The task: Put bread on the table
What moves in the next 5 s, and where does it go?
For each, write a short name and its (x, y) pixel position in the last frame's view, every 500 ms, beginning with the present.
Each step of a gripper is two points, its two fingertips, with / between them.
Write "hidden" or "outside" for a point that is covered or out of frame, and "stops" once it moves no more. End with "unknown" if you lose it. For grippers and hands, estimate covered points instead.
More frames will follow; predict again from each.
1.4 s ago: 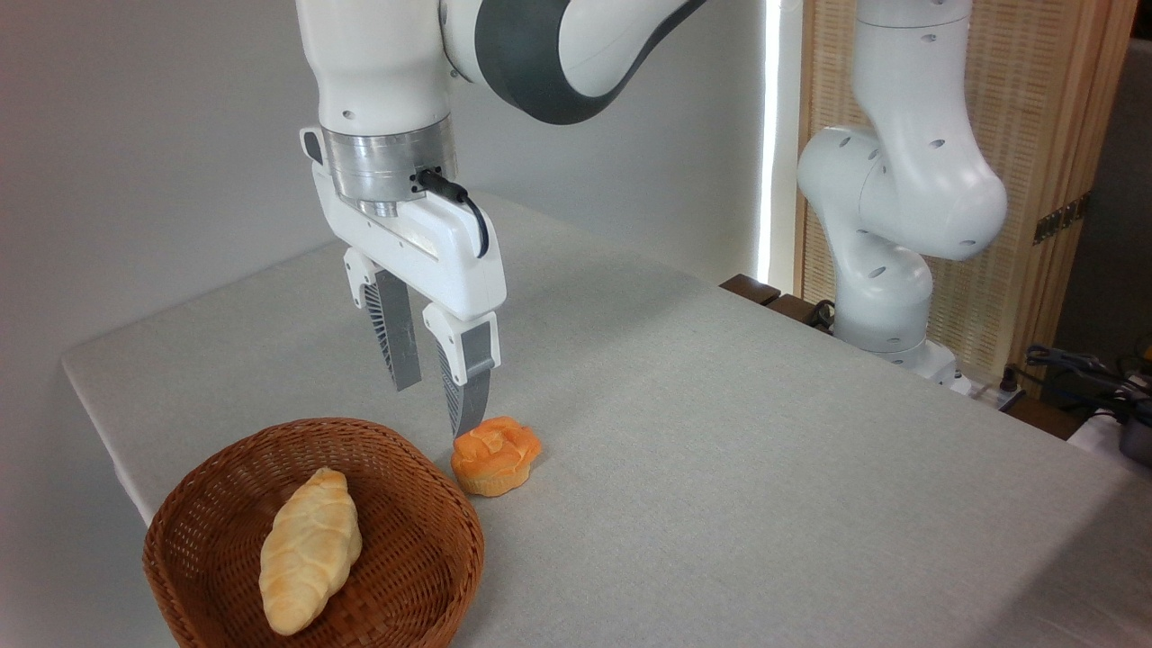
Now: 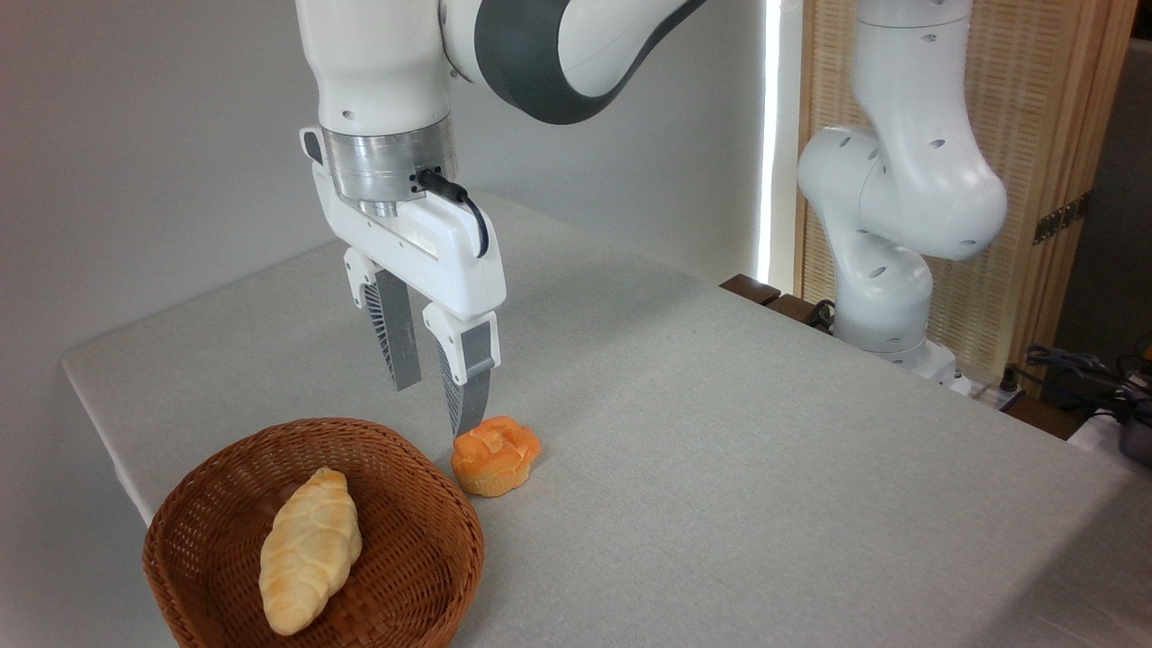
long pale croissant bread: (310, 549) (310, 549) (310, 549) (310, 549) (309, 549) (304, 549) (301, 549) (301, 549) (299, 551) (292, 551) (277, 473)
robot gripper: (409, 387)/(466, 434) (401, 381)/(459, 428) (348, 393)/(428, 427) (298, 456)/(391, 483) (259, 518)/(358, 542) (251, 526)/(347, 553) (252, 537)/(342, 566) (261, 545)/(344, 574) (263, 547)/(338, 574) (268, 542)/(320, 560) (256, 461)/(308, 479)

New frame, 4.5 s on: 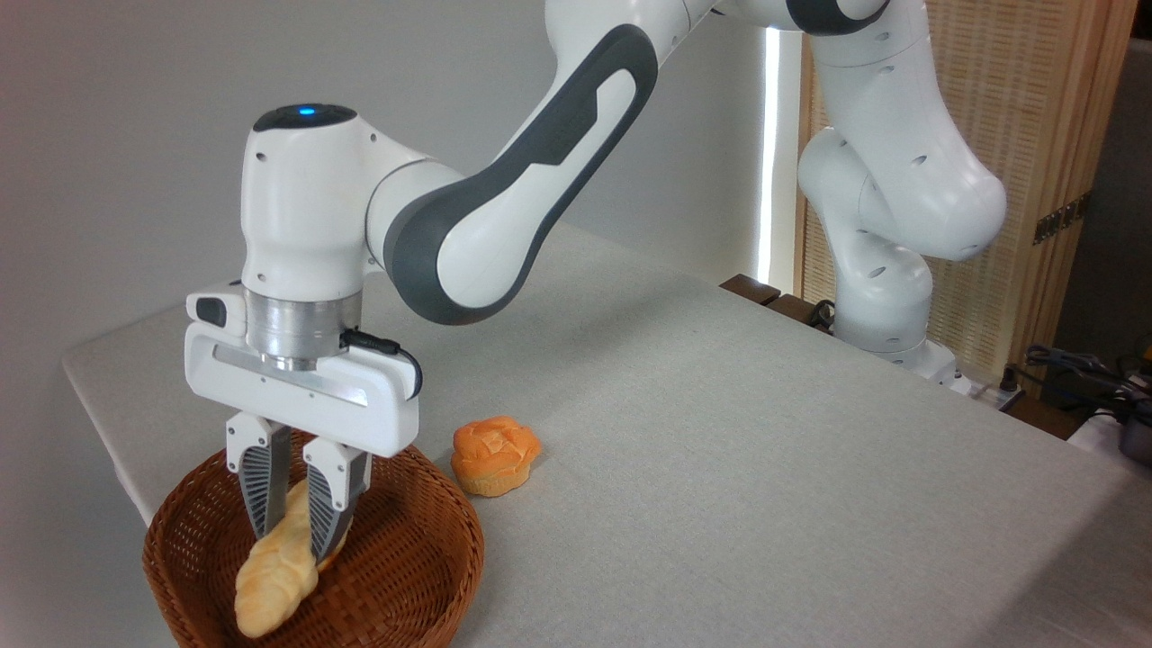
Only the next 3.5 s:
long pale croissant bread: (292, 551) (277, 473) (371, 376) (459, 338) (485, 369) (498, 383) stops
robot gripper: (268, 542)/(320, 560) (256, 461)/(308, 479) (349, 360)/(396, 380) (446, 335)/(479, 353) (421, 343)/(465, 370) (405, 368)/(458, 402) (400, 391)/(457, 430) (400, 391)/(457, 432)

